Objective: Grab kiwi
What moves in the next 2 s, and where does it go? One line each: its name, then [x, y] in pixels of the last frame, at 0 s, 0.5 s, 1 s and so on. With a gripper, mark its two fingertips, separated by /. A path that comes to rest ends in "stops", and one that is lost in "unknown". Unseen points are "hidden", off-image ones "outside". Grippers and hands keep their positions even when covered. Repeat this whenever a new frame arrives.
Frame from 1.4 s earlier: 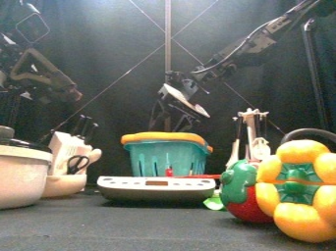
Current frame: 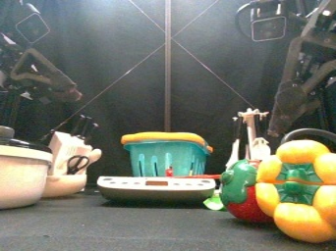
right gripper: [272, 135]/[313, 139] [273, 167]/[316, 169] [272, 184]/[310, 185] [272, 187]/[295, 188] [266, 180]/[289, 181]

